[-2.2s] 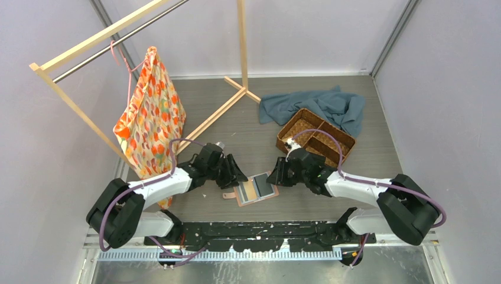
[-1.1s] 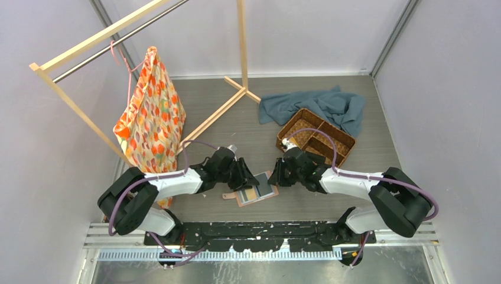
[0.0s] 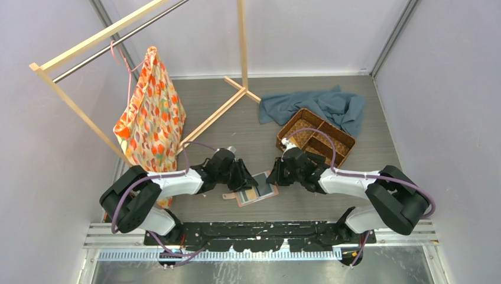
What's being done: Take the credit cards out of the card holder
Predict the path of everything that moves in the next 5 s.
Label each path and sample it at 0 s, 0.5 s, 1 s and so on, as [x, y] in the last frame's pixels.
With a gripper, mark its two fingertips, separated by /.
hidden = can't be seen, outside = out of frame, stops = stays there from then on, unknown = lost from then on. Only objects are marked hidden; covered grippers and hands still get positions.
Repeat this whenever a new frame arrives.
robot's left gripper: [252, 187]/[257, 183] [252, 186]/[256, 184] [247, 187]/[251, 184] [232, 184]/[238, 182] [233, 190]/[238, 188] [237, 189]/[242, 187] [232, 184]/[237, 182] [233, 189]/[238, 187] stops
robot's right gripper: [267, 180]/[269, 180] [265, 182]/[266, 182] [262, 185]/[263, 185] [263, 184]/[265, 184] [249, 185]/[252, 185] [245, 187]/[249, 187] stops

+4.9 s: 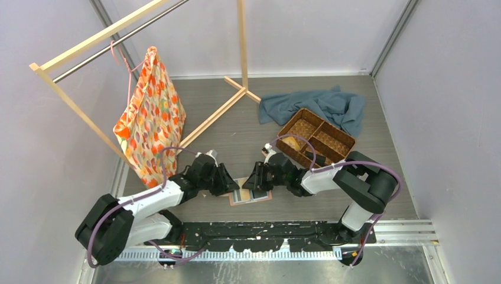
tan card holder: [250, 191] [251, 190] [252, 189] [253, 189] [254, 190] [255, 191] [255, 192] [255, 192] [255, 192] [258, 193] [263, 194]
robot's left gripper: [234, 190]/[238, 187] [237, 188]/[241, 185] [238, 188]/[242, 185] [238, 187]/[242, 185] [240, 187]/[244, 184] [239, 186]/[243, 184] [235, 188]/[240, 186] [239, 186]/[243, 184] [240, 188]/[246, 186] [242, 188]/[248, 186] [248, 191]/[254, 188]
robot's right gripper: [243, 186]/[248, 187] [247, 186]/[249, 186] [250, 186]/[250, 186] [251, 186]/[251, 186] [253, 187]/[253, 187] [254, 188]/[254, 188] [256, 189]/[257, 189] [265, 181]/[268, 182] [277, 184]/[281, 185] [274, 183]/[278, 184] [276, 180]/[280, 181]

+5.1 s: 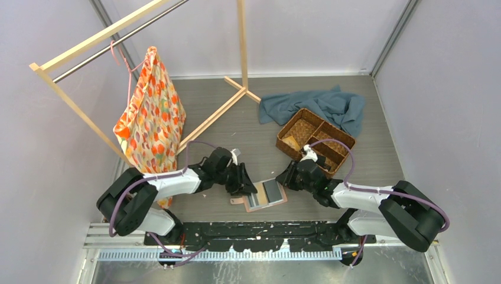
orange credit card: hidden [270, 195] [270, 195] [270, 195] [270, 195] [269, 195] [268, 196] [266, 197] [264, 197] [262, 198] [260, 198]
robot's left gripper: [252, 193]/[257, 191] [273, 184]/[278, 182] [266, 182]/[270, 180] [258, 191]/[264, 188] [257, 194]/[263, 190] [255, 198]/[261, 194] [254, 198]/[259, 195] [254, 197]/[258, 195] [256, 196]/[258, 195] [258, 196]/[258, 196] [254, 197]/[254, 197]
robot's right gripper: [276, 179]/[280, 180] [276, 182]/[280, 184] [280, 184]/[282, 184] [272, 189]/[274, 190] [272, 188]/[274, 188] [273, 189]/[275, 190] [273, 191]/[275, 191] [270, 193]/[272, 193] stops

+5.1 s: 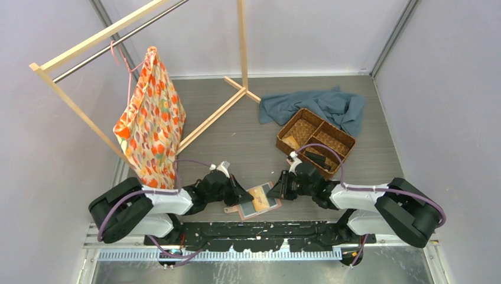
tan card holder: [258, 201] [255, 202] [258, 202] [266, 202] [272, 202] stops
orange credit card: [259, 198] [257, 199] [263, 200] [273, 201] [281, 202] stops
robot's left gripper: [252, 197]/[252, 197] [249, 198]/[249, 198] [254, 198]/[254, 198] [274, 197]/[275, 197] stops
robot's right gripper: [268, 194]/[269, 194] [263, 193]/[267, 194] [265, 194]/[267, 194] [275, 189]/[277, 189] [283, 196]/[284, 196] stops

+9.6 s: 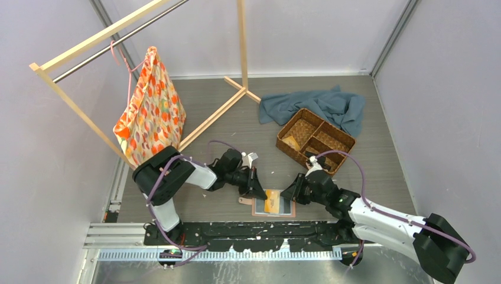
orange credit card: [272, 202] [265, 201] [263, 200] [262, 198] [263, 194] [264, 190] [265, 184] [281, 151] [297, 133] [298, 140] [299, 141]
robot's left gripper: [266, 197]/[266, 197] [260, 197]/[260, 197] [258, 196]/[258, 196] [256, 195]/[256, 195] [257, 188]/[258, 188] [258, 185]/[258, 185] [256, 184]/[257, 184] [242, 171]/[248, 171] [233, 177]/[240, 177] [230, 180]/[236, 179] [240, 187]/[246, 185]
robot's right gripper: [282, 194]/[284, 195] [282, 194]/[284, 195] [283, 194]/[287, 195] [283, 192]/[288, 193] [271, 188]/[278, 191] [266, 188]/[270, 190] [265, 189]/[265, 189] [285, 153]/[285, 153] [300, 133]/[300, 133] [298, 129]/[309, 134] [292, 150]/[303, 152]

